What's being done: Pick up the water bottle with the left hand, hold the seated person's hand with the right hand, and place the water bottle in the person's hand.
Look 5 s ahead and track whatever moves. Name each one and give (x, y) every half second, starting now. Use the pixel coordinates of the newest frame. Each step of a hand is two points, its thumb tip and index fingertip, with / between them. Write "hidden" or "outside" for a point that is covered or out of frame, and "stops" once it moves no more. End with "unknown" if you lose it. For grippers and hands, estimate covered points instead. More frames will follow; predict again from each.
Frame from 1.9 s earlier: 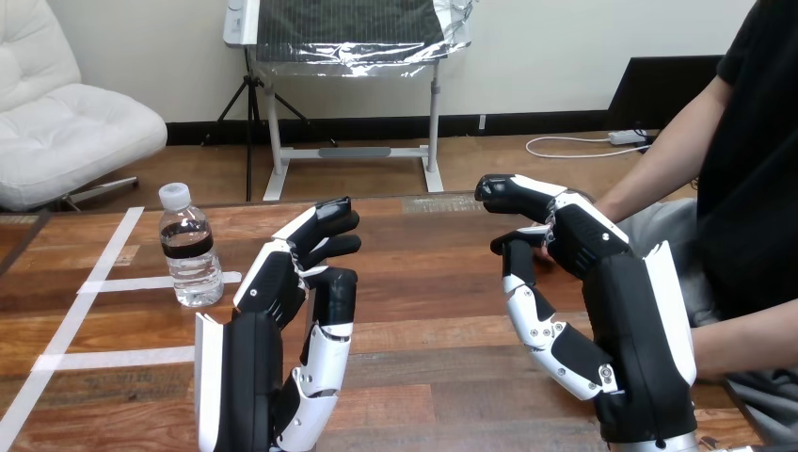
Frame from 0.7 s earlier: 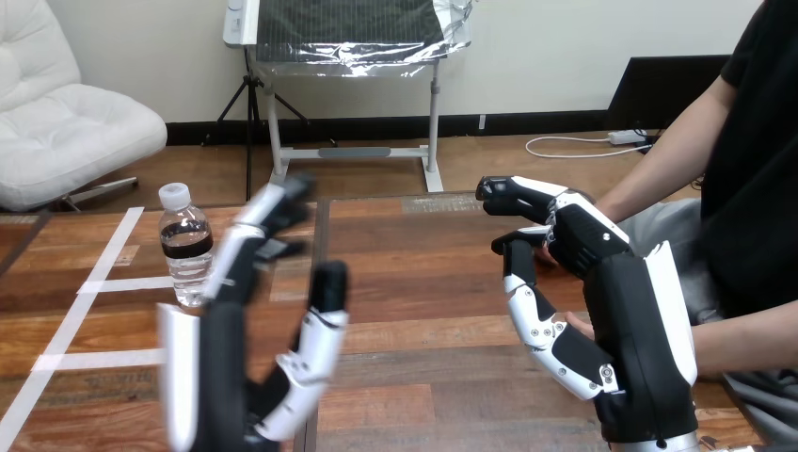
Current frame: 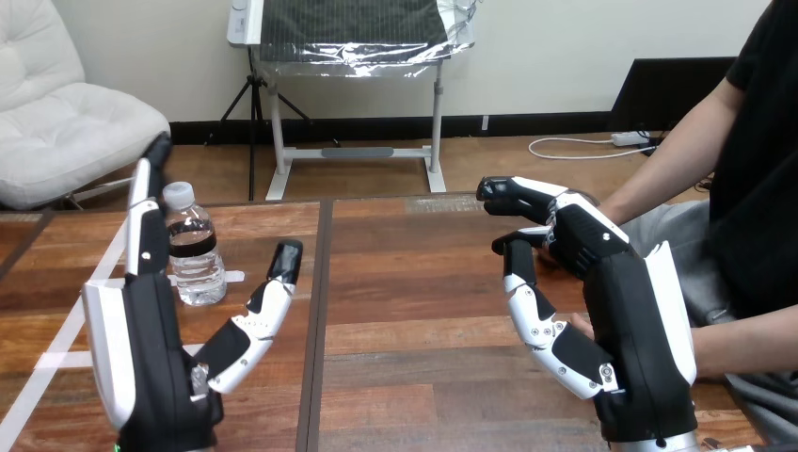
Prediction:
left robot hand: (291, 242)/(166, 135) (287, 231)/(107, 129) (273, 217)/(101, 131) (270, 219)/(112, 143) (267, 220)/(123, 155) (264, 221)/(135, 167) (251, 221)/(123, 171) (232, 218)/(104, 174) (212, 210)/(88, 171) (207, 205)/(90, 175) (220, 205)/(115, 176)

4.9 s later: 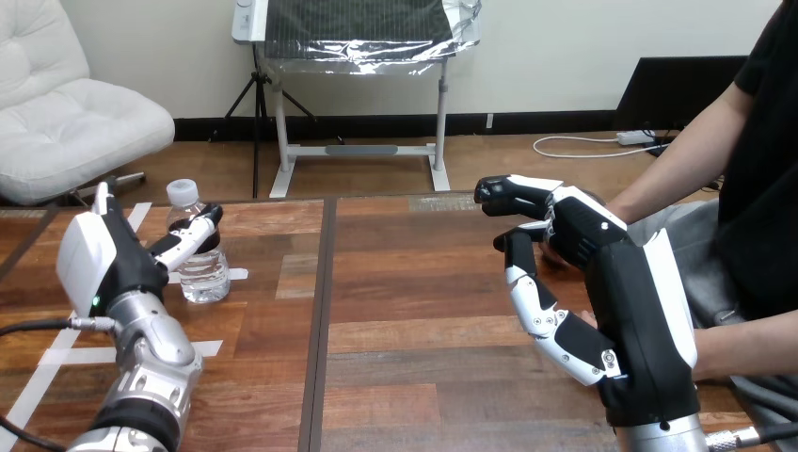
clear water bottle with black band: (196, 243) (196, 243) (196, 243) (196, 243) (196, 243) (196, 243) (207, 245) (214, 247) (222, 249) (231, 252) (236, 251)
left robot hand: (217, 206)/(110, 177) (232, 199)/(136, 171) (243, 203)/(148, 176) (253, 212)/(161, 188) (260, 221)/(167, 200) (263, 225)/(170, 204) (264, 242)/(181, 209) (258, 249)/(191, 213) (248, 246)/(199, 209) (248, 250)/(208, 217) (250, 256)/(212, 225)
right robot hand: (517, 234)/(476, 191) (515, 237)/(475, 196) (513, 239)/(472, 199) (512, 240)/(471, 201) (513, 242)/(472, 203) (516, 245)/(474, 205) (519, 247)/(479, 209) (527, 247)/(486, 214) (529, 247)/(487, 215) stops
human hand (person's left) on the right: (581, 313)/(567, 343) (582, 312)/(569, 343) (582, 312)/(569, 343) (582, 312)/(569, 343) (582, 312)/(569, 343) (582, 312)/(569, 343) (582, 312)/(569, 343) (582, 313)/(598, 308) (582, 313)/(603, 301) stops

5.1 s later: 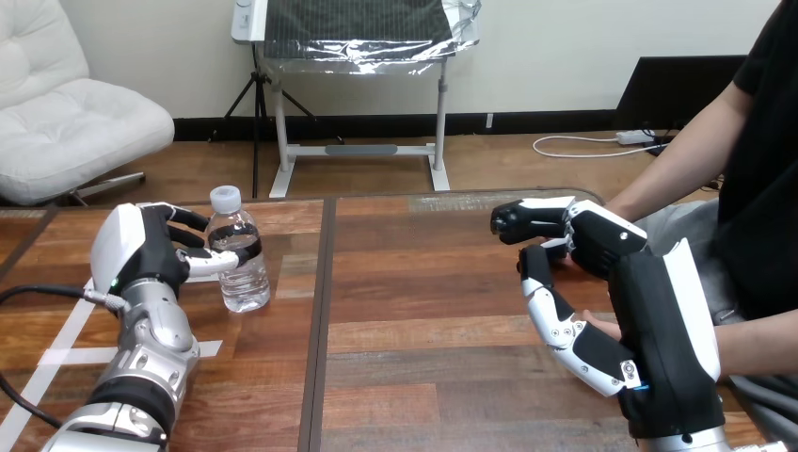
left robot hand: (251, 257)/(213, 226) (252, 262)/(214, 228) (254, 263)/(216, 230) (264, 275)/(208, 230) (266, 256)/(179, 204) (266, 250)/(176, 194) (269, 250)/(182, 196) (274, 253)/(190, 199) (280, 252)/(202, 197) (289, 247)/(215, 189) (297, 233)/(227, 178)

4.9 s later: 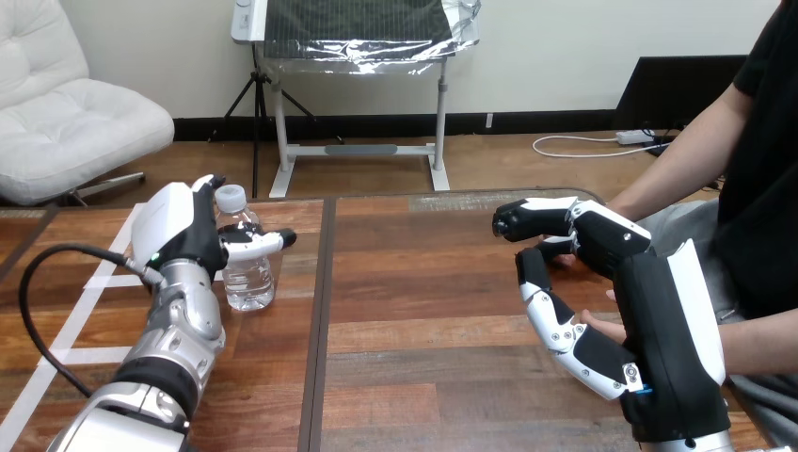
clear water bottle with black band: (242, 250) (243, 250) (254, 251) (263, 258) (269, 264) (269, 264) (268, 265) (268, 265) (268, 265) (262, 263) (261, 262)
left robot hand: (295, 235)/(224, 179) (305, 227)/(239, 177) (304, 236)/(253, 186) (305, 239)/(257, 193) (305, 242)/(259, 199) (304, 243)/(259, 199) (303, 244)/(258, 200) (303, 245)/(258, 200) (303, 245)/(258, 201) (300, 258)/(249, 204) (298, 271)/(247, 217)

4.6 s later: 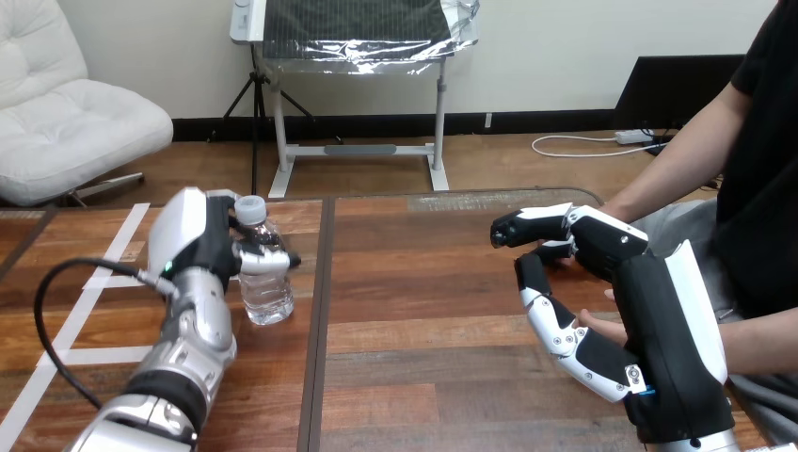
clear water bottle with black band: (261, 262) (261, 262) (261, 262) (261, 262) (261, 262) (263, 263) (269, 261) (282, 257) (294, 257) (307, 254) (311, 246)
left robot hand: (299, 261)/(247, 205) (298, 274)/(247, 220) (297, 287)/(248, 235) (296, 295)/(248, 243) (295, 293)/(247, 243) (296, 283)/(249, 241) (298, 272)/(254, 243) (306, 264)/(263, 247) (316, 265)/(276, 247) (323, 263)/(286, 247) (316, 252)/(284, 237)

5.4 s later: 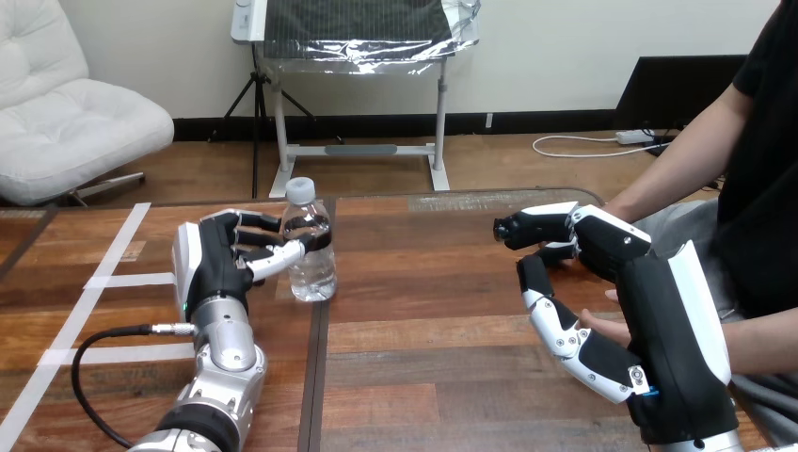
left robot hand: (318, 240)/(283, 225) (320, 220)/(286, 205) (327, 220)/(293, 203) (332, 227)/(299, 205) (332, 253)/(293, 212) (329, 244)/(277, 181) (333, 226)/(284, 155) (342, 209)/(292, 140) (349, 199)/(299, 136) (356, 206)/(306, 148) (362, 217)/(314, 163)
right robot hand: (529, 257)/(495, 230) (527, 257)/(494, 228) (526, 259)/(494, 228) (525, 260)/(494, 228) (523, 261)/(492, 229) (521, 263)/(491, 230) (520, 263)/(490, 232) (517, 264)/(487, 233) (515, 266)/(484, 234) (511, 267)/(481, 236) (507, 268)/(478, 237)

